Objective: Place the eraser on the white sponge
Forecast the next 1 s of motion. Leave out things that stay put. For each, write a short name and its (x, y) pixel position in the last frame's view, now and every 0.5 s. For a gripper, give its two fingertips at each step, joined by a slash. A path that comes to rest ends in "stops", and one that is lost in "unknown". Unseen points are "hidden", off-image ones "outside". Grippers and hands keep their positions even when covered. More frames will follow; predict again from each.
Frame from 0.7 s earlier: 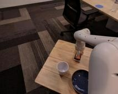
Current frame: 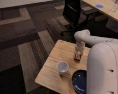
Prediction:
robot's right gripper: (77, 54)/(78, 54) (74, 54)/(81, 55) (72, 54)/(83, 55)

